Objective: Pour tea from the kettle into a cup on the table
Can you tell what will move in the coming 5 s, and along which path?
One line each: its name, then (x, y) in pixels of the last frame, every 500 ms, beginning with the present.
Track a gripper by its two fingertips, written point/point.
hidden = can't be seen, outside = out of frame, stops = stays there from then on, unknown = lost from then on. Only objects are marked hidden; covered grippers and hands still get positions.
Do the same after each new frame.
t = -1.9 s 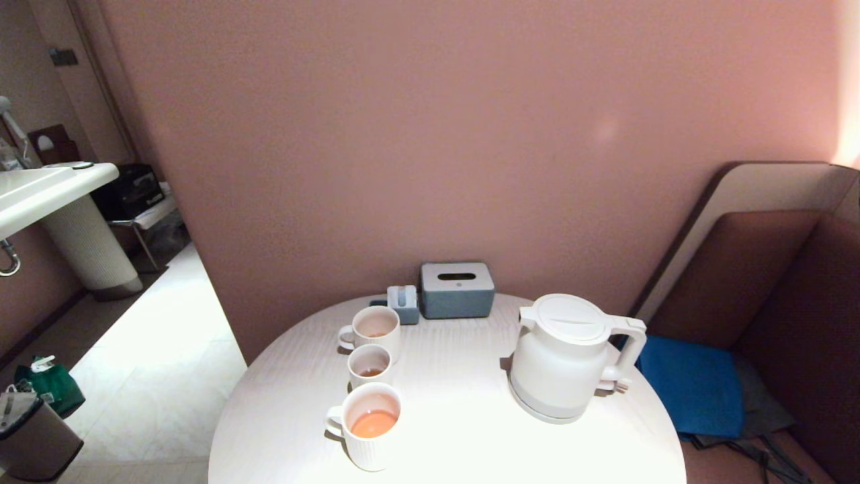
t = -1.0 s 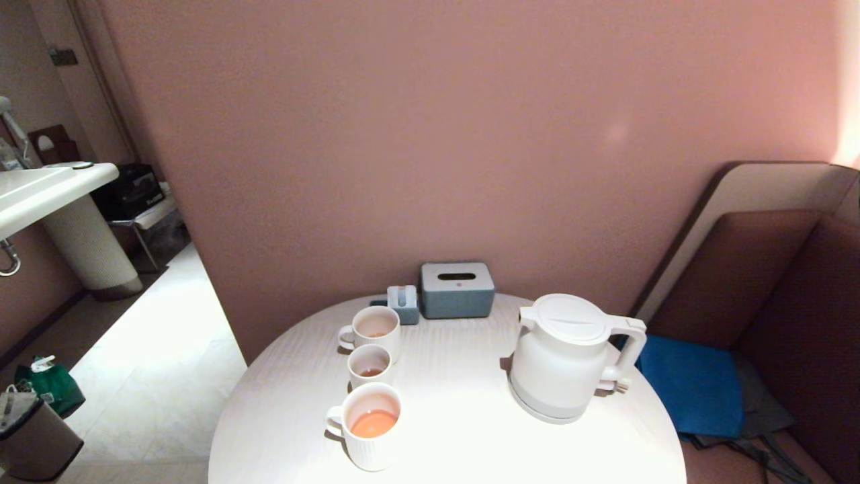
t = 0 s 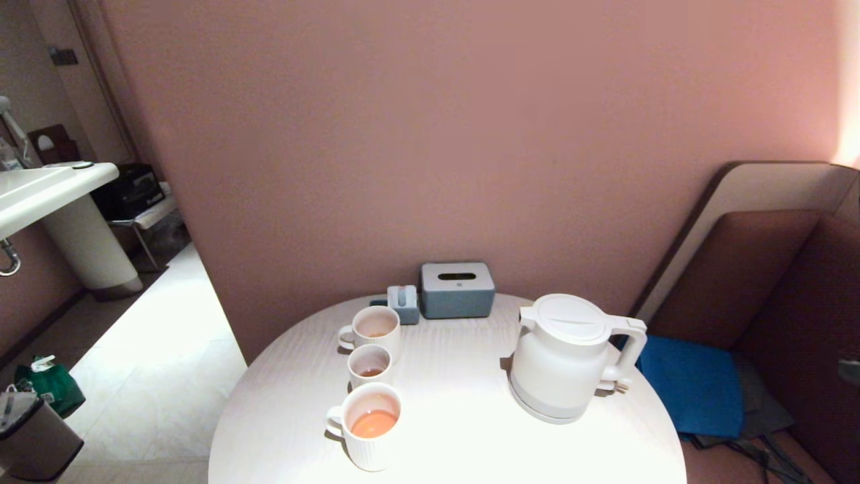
robot's right gripper: (835, 362)/(838, 362) (738, 429)/(741, 429) (665, 433)/(667, 433) (662, 395)/(664, 395) (649, 381)/(686, 383) (629, 366)/(684, 369) (618, 349)/(677, 354) (612, 334)/(672, 338) (606, 332)/(664, 334) (606, 333)/(665, 334) (627, 331)/(645, 331)

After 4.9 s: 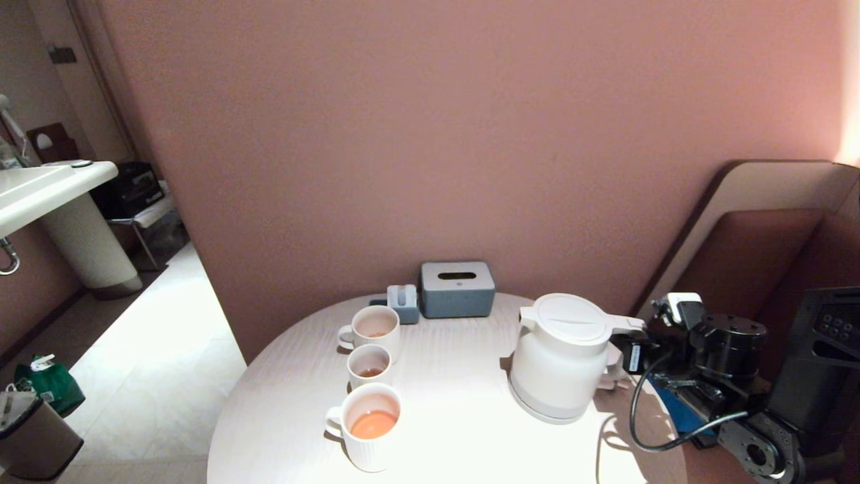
white electric kettle: (566, 356) (567, 356) (566, 351) (555, 315) (516, 308) (463, 317) (439, 328) (438, 325) (437, 322) (438, 315) (442, 304)
robot's right gripper: (621, 331)/(652, 331) (627, 330)/(636, 330) (622, 315)/(631, 315) (622, 278)/(632, 278) (581, 250)/(592, 249) (525, 261)/(534, 259) (494, 274)/(503, 272) (485, 270)/(493, 267) (479, 264)/(487, 261) (478, 255)/(485, 250) (475, 243)/(481, 238)

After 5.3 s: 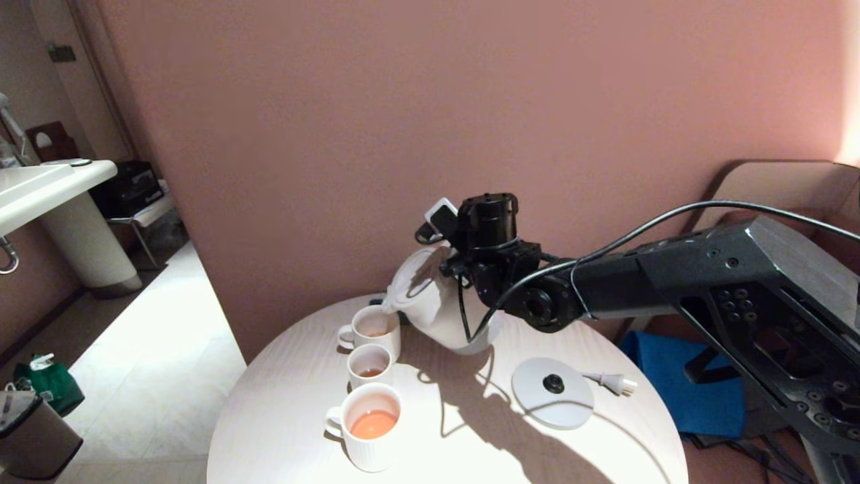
white electric kettle: (445, 298) (441, 296) (437, 299) (438, 297) (438, 283) (436, 275) (434, 275) (433, 274) (432, 273) (428, 271) (424, 270)
robot's right gripper: (473, 238)/(480, 232) (467, 231)/(473, 225) (457, 236)/(462, 229) (453, 233)/(457, 227) (448, 223)/(451, 216) (444, 219)/(447, 212) (437, 221)/(440, 213) (436, 219)/(438, 212) stops

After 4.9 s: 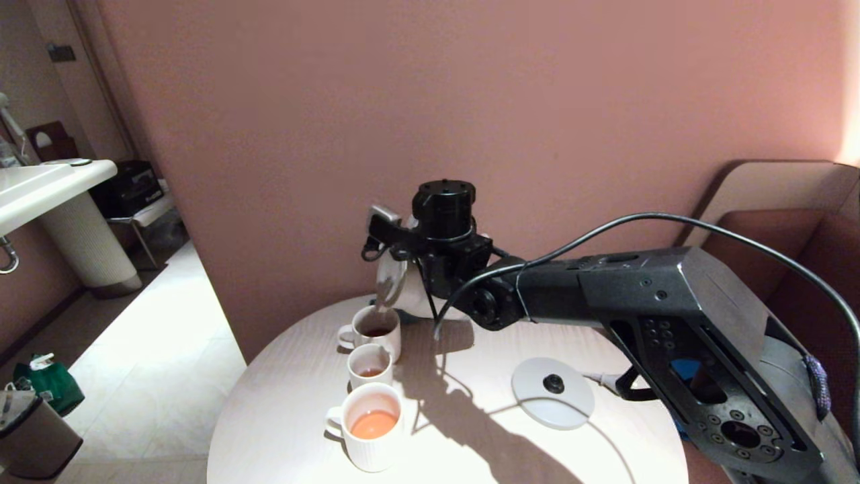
white electric kettle: (425, 269) (420, 276) (428, 296) (425, 312) (421, 322) (422, 319) (426, 313) (429, 307) (426, 298) (421, 297) (419, 297)
robot's right gripper: (435, 212)/(438, 205) (439, 211)/(445, 205) (453, 229)/(459, 223) (454, 240)/(459, 232) (437, 245)/(442, 237) (436, 249)/(440, 241) (433, 243)/(436, 235) (431, 245)/(433, 237) (424, 236)/(427, 227) (417, 236)/(419, 227) (409, 236)/(411, 227)

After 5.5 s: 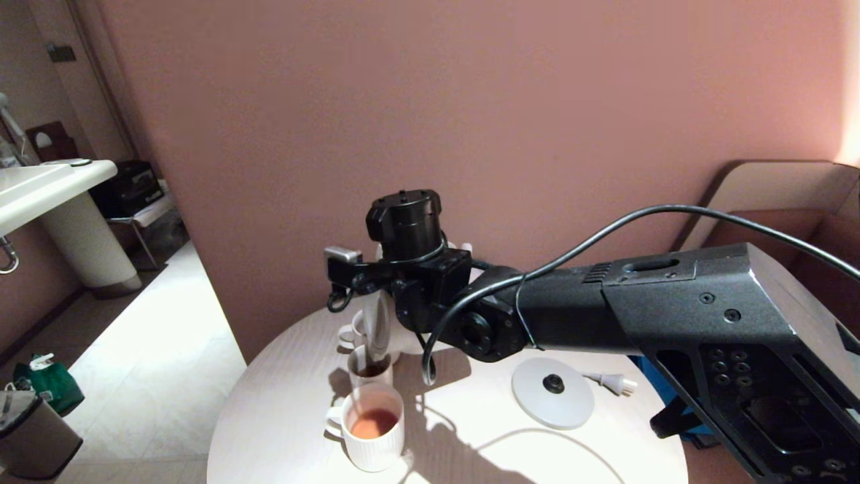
white electric kettle: (418, 297) (417, 297) (413, 293) (417, 306) (441, 304) (432, 316) (437, 338) (452, 356) (455, 372) (459, 379) (451, 367)
robot's right gripper: (407, 237)/(408, 228) (405, 237)/(406, 228) (405, 232)/(406, 223) (423, 246)/(426, 238) (451, 245)/(455, 237) (458, 245)/(464, 238) (477, 267)/(485, 262) (499, 289)/(507, 283) (494, 296)/(502, 289) (485, 308)/(491, 300) (470, 292)/(476, 283)

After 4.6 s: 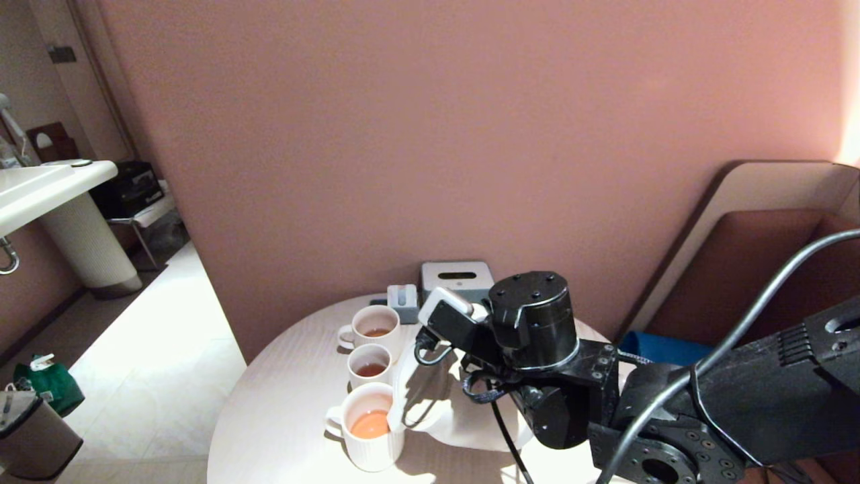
white electric kettle: (461, 380) (448, 364) (440, 359) (439, 354) (435, 344) (435, 337) (434, 331) (431, 328) (429, 326) stops
robot's right gripper: (483, 306)/(489, 298) (467, 292)/(473, 283) (451, 291)/(455, 282) (442, 285)/(445, 276) (438, 278)/(441, 268) (435, 269)/(437, 260) (429, 262)/(431, 253) (421, 261)/(422, 252) (415, 258)/(416, 248) (407, 258)/(407, 248) (403, 260)/(402, 250)

